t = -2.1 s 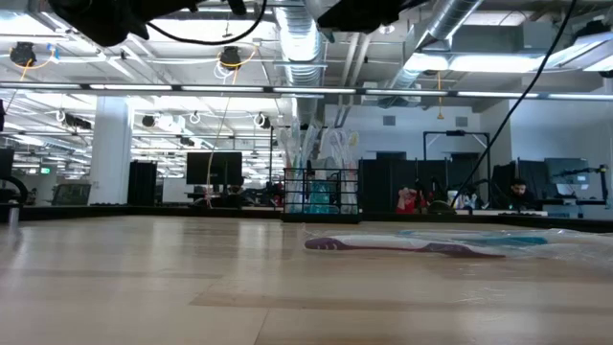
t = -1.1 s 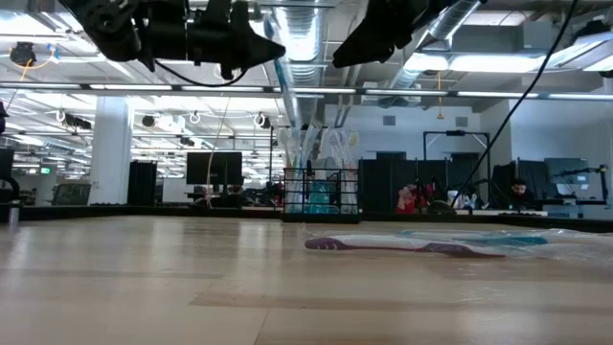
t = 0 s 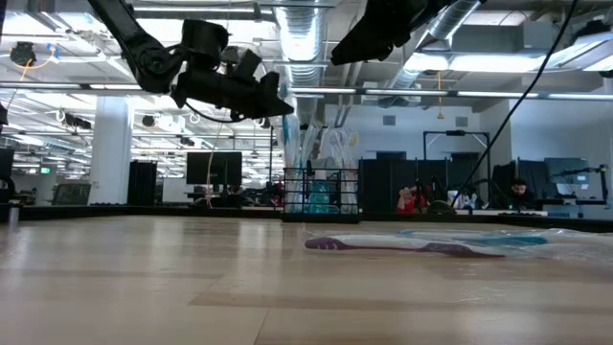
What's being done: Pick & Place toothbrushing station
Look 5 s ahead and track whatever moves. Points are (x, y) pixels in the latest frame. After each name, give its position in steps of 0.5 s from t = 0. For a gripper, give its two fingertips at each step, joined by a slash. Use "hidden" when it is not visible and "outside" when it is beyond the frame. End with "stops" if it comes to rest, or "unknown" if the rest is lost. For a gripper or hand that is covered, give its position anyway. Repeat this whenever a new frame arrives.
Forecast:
wrapped light blue toothbrush: (286, 137) (288, 153) (291, 166) stops
robot's left gripper: (291, 111)/(292, 111) (294, 133)/(294, 132) (295, 150)/(296, 150) (294, 152)/(297, 151) (292, 152)/(300, 150) (289, 132)/(296, 130) (282, 144)/(290, 142) (282, 152)/(288, 150) (291, 156)/(295, 153) (303, 137)/(302, 129) (301, 135)/(297, 125)
robot's right gripper: (334, 57)/(333, 62) (333, 62)/(332, 67) (326, 87)/(325, 91) (324, 86)/(324, 90) (324, 86)/(324, 90) (324, 86)/(324, 90) (323, 85)/(323, 88) (328, 91)/(328, 95) (366, 117)/(364, 122) (375, 117)/(372, 122) (375, 117)/(372, 122)

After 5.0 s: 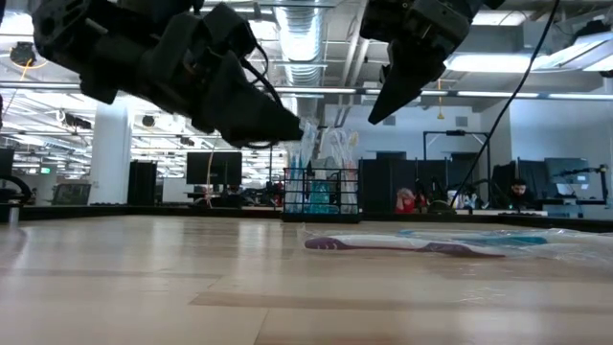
wrapped purple toothbrush: (405, 245) (405, 245) (405, 245) (406, 245) (407, 244) (408, 226) (403, 146) (378, 69) hidden hidden hidden
wrapped teal and white toothbrush: (508, 241) (508, 241) (508, 241) (509, 241) (510, 240) (502, 214) (451, 153) (397, 199) (403, 214) (409, 229) (409, 229)
robot's left gripper: (301, 135)/(297, 125) (329, 174)/(324, 167) (338, 225)/(335, 226) (335, 230)/(332, 233) (337, 248)/(336, 253) (332, 251)/(331, 251) (310, 152)/(310, 152) (290, 83)/(290, 82) (244, 20)/(244, 19) outside outside
robot's right gripper: (375, 117)/(372, 122) (375, 117)/(372, 122) (375, 117)/(372, 122) (375, 117)/(372, 122) (374, 117)/(371, 122) (374, 117)/(371, 122) (375, 117)/(372, 122) (375, 117)/(372, 122) (344, 91)/(342, 97) (296, 20)/(297, 28) outside

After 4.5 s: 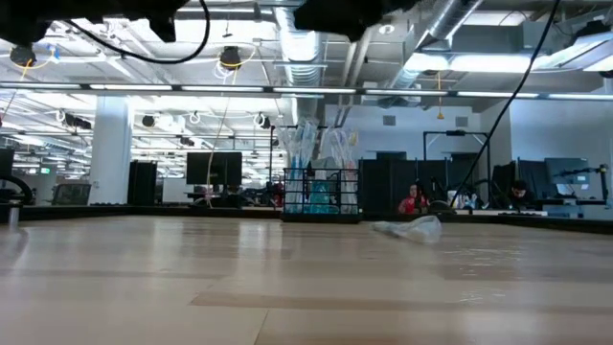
wrapped purple toothbrush: hidden hidden hidden hidden hidden hidden hidden hidden (329, 83) (351, 105) (352, 117)
robot's right gripper: (296, 20)/(297, 28) outside outside outside outside outside outside (314, 14)/(314, 14) (331, 57)/(331, 57) (347, 85)/(348, 85) (350, 93)/(350, 93)

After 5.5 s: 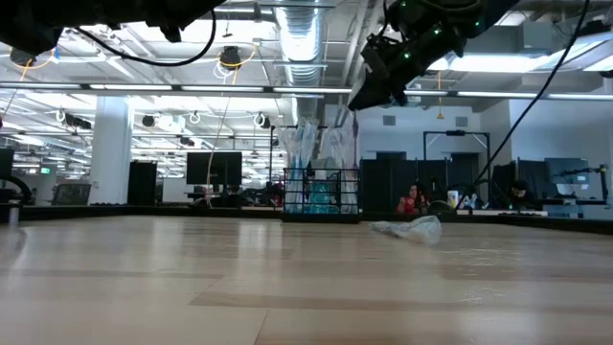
wrapped purple toothbrush: (354, 131) (354, 144) (351, 158) (348, 171) stops
robot's right gripper: (350, 107)/(350, 107) (352, 121)/(353, 121) (353, 133)/(353, 133) (344, 153)/(345, 155) (344, 152)/(346, 154) (344, 151)/(346, 154) (345, 151)/(350, 157) (351, 143)/(357, 150) (366, 160)/(371, 167) (388, 173)/(390, 181) (419, 170)/(403, 174)

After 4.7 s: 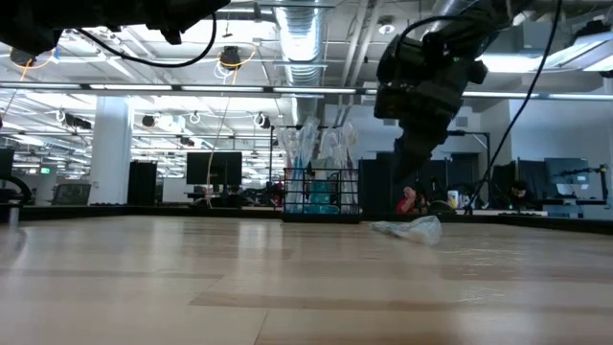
wrapped teal and white toothbrush: (409, 229) (409, 229) (409, 229) (409, 229) (401, 230) (348, 228) (346, 228) (344, 227) (352, 226) (345, 217) (336, 176)
robot's right gripper: (398, 174)/(395, 182) (418, 176)/(402, 174) (414, 185)/(399, 181) (418, 203)/(402, 198) (418, 238)/(401, 232) (372, 216)/(358, 209) (352, 224)/(338, 216) (341, 240)/(328, 232) (338, 239)/(336, 237) (332, 233)/(332, 233) (317, 178)/(317, 178)

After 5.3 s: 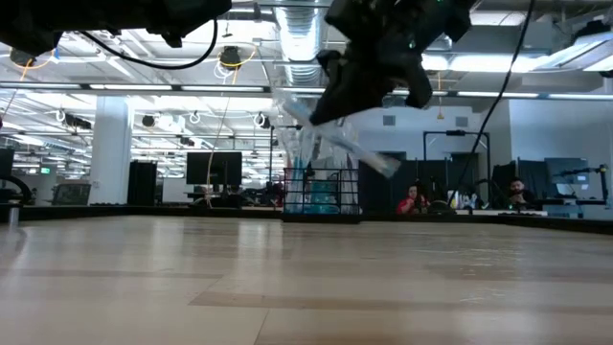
wrapped teal and white toothbrush: (335, 134) (350, 111) (344, 102) (343, 93) (350, 92) (352, 101) (353, 113) (354, 117) (353, 120) (347, 129) (341, 137)
robot's right gripper: (312, 125)/(312, 125) (327, 89)/(327, 89) (325, 76)/(325, 76) (327, 64)/(327, 64) (350, 56)/(350, 56) (350, 72)/(350, 72) (354, 87)/(354, 87) (356, 89)/(356, 89) (355, 93)/(355, 93) (353, 96)/(353, 96) (347, 108)/(347, 108)

